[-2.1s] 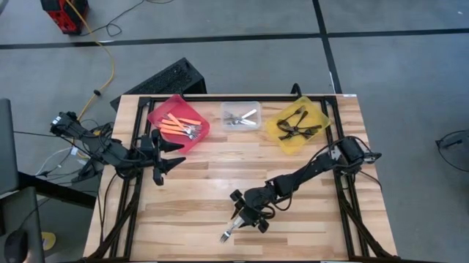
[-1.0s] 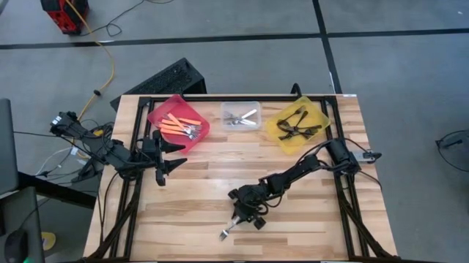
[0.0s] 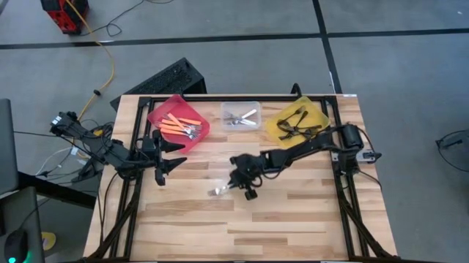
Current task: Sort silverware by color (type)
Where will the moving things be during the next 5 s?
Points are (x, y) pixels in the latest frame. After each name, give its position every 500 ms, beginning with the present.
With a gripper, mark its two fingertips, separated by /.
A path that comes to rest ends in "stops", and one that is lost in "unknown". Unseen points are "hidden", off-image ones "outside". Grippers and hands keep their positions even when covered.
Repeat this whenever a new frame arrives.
white-handled metal fork: (224, 189) (227, 159) (231, 130) (234, 112) (237, 113) (240, 114) stops
robot's left gripper: (185, 147)/(187, 157) (183, 143)/(185, 153) (183, 142)/(185, 153) (183, 142)/(185, 153) (183, 142)/(185, 153) (183, 142)/(185, 153) (183, 142)/(185, 153) (183, 142)/(185, 153) (168, 128)/(170, 137) (154, 121)/(156, 129) (167, 136)/(166, 146)
robot's right gripper: (229, 188)/(228, 185) (227, 156)/(226, 153) (231, 129)/(232, 126) (239, 116)/(240, 113) (242, 113)/(243, 111) (243, 115)/(244, 112) (243, 115)/(245, 112) (243, 115)/(245, 112) (249, 104)/(250, 100) (297, 103)/(298, 99) (310, 128)/(309, 123)

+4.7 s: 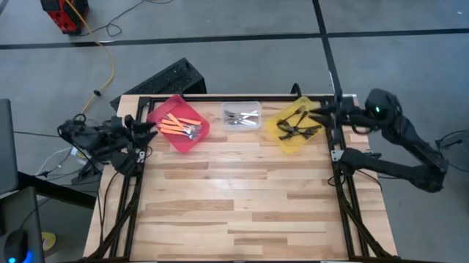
robot's left gripper: (156, 124)/(158, 131) (171, 142)/(170, 151) (176, 152)/(174, 161) (180, 156)/(180, 166) (182, 157)/(182, 167) (180, 155)/(179, 165) (179, 155)/(179, 165) (179, 150)/(180, 160) stops
robot's right gripper: (307, 115)/(308, 110) (306, 137)/(305, 133) (297, 147)/(296, 143) (293, 152)/(293, 147) (292, 153)/(292, 148) (293, 140)/(295, 135) stops

